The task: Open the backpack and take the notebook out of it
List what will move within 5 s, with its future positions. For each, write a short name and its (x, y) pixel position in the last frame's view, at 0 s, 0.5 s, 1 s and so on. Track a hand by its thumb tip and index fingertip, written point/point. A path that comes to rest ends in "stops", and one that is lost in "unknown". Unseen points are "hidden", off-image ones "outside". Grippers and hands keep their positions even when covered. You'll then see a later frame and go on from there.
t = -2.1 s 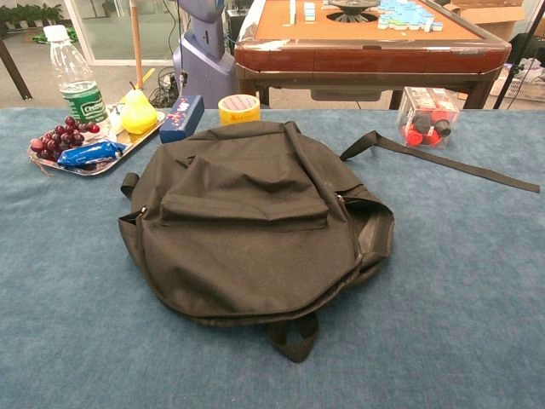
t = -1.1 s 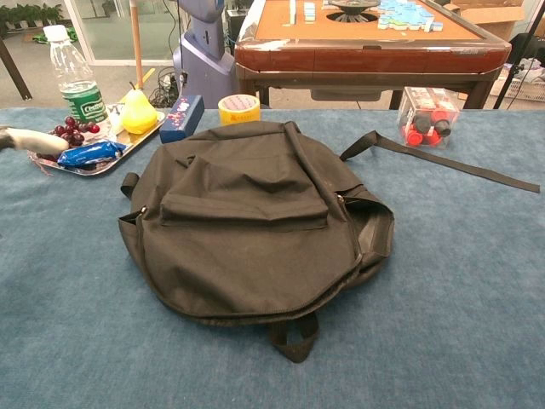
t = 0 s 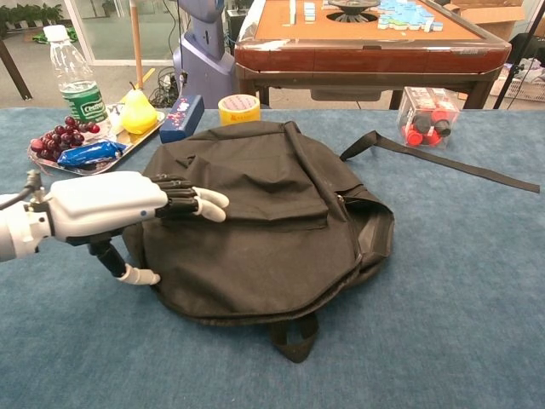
black backpack: (255, 224) (255, 223) (255, 222) (255, 220) (252, 218) (252, 200) (251, 192) (250, 189) (249, 187) (247, 186) (243, 185)
left robot hand: (159, 279)/(224, 218) (174, 273)/(207, 245) (180, 254)/(193, 247) (179, 215)/(185, 219) (180, 157)/(184, 160) (181, 106)/(186, 112) (181, 94)/(186, 101) (179, 89)/(184, 96) (180, 84)/(185, 90) (176, 83)/(181, 89) (169, 83)/(175, 90)
right robot hand: outside outside outside outside outside outside (479, 267)/(399, 193) (373, 263)/(314, 204) (333, 268)/(278, 216) (324, 278)/(270, 224) (317, 286)/(261, 234)

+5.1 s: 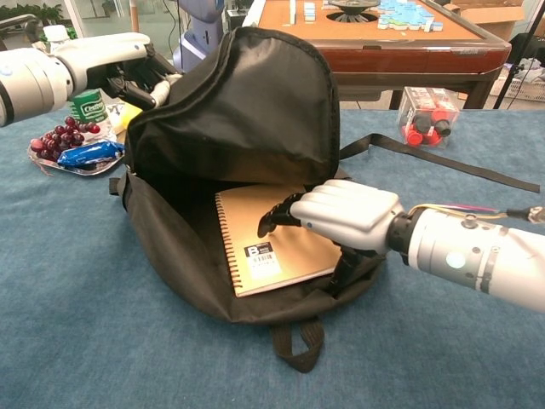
black backpack: (243, 185) (239, 186) (234, 187) (231, 190) (229, 193) (228, 198) (228, 217) (229, 228) stops
brown spiral notebook: (278, 238) (272, 233) (264, 221) (262, 212) (263, 198) (328, 145) (424, 79) (436, 75) (365, 119) (342, 153) (359, 198)
left robot hand: (168, 84)/(174, 90) (163, 86)/(169, 93) (159, 87)/(165, 93) (154, 88)/(161, 95) (148, 89)/(155, 96) (145, 100)/(149, 106) (144, 101)/(142, 130) (129, 89)/(123, 130) (116, 78)/(112, 118) (106, 71)/(110, 108) (83, 85)/(96, 100)
right robot hand: (316, 287)/(260, 236) (294, 281)/(245, 238) (276, 258)/(246, 235) (265, 240)/(253, 230) (265, 213)/(252, 202) (340, 120)/(325, 100) (480, 27)/(454, 17) (479, 24)/(457, 13) (374, 78)/(361, 58) (326, 121)/(289, 50) (398, 120)/(346, 26)

